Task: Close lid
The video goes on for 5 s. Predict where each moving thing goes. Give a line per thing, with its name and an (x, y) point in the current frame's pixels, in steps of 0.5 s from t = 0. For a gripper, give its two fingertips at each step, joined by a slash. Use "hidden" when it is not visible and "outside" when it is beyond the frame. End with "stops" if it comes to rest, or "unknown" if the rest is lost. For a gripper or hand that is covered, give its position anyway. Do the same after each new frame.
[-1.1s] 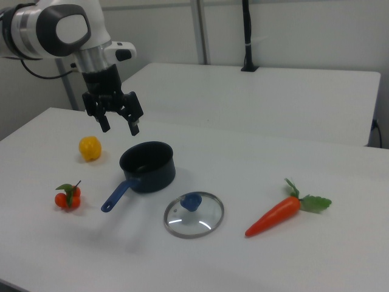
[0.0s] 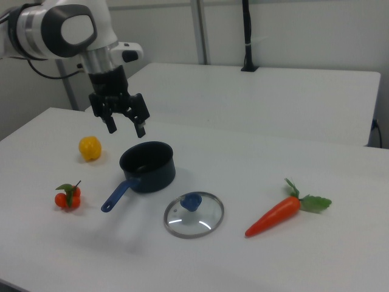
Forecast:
glass lid with blue knob: (194, 215) (194, 215) (194, 215) (194, 215) (194, 215) (194, 215) (194, 215) (194, 202) (194, 188) (170, 167) (139, 144)
gripper: (141, 136)/(115, 132) (169, 155)/(141, 148) (187, 185)/(158, 178) (200, 200)/(173, 193) (205, 207)/(178, 201) (206, 206)/(182, 201) (202, 205)/(183, 201) (200, 205)/(184, 201) (202, 185)/(185, 180) (183, 144)/(167, 140) (145, 134)/(129, 133)

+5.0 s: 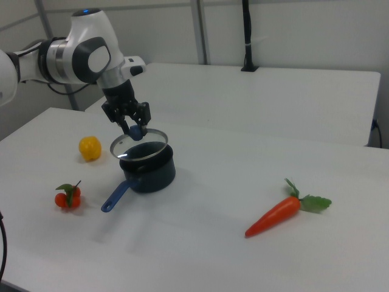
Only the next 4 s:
glass lid with blue knob: (139, 144) (145, 150) (145, 152) (146, 155) stops
gripper: (146, 134)/(130, 132) (150, 139)/(135, 138) (152, 143)/(137, 142) (151, 147)/(136, 146) (152, 147)/(137, 146) (152, 147)/(137, 146) (154, 143)/(132, 140) (138, 133)/(114, 131) (134, 127)/(111, 124)

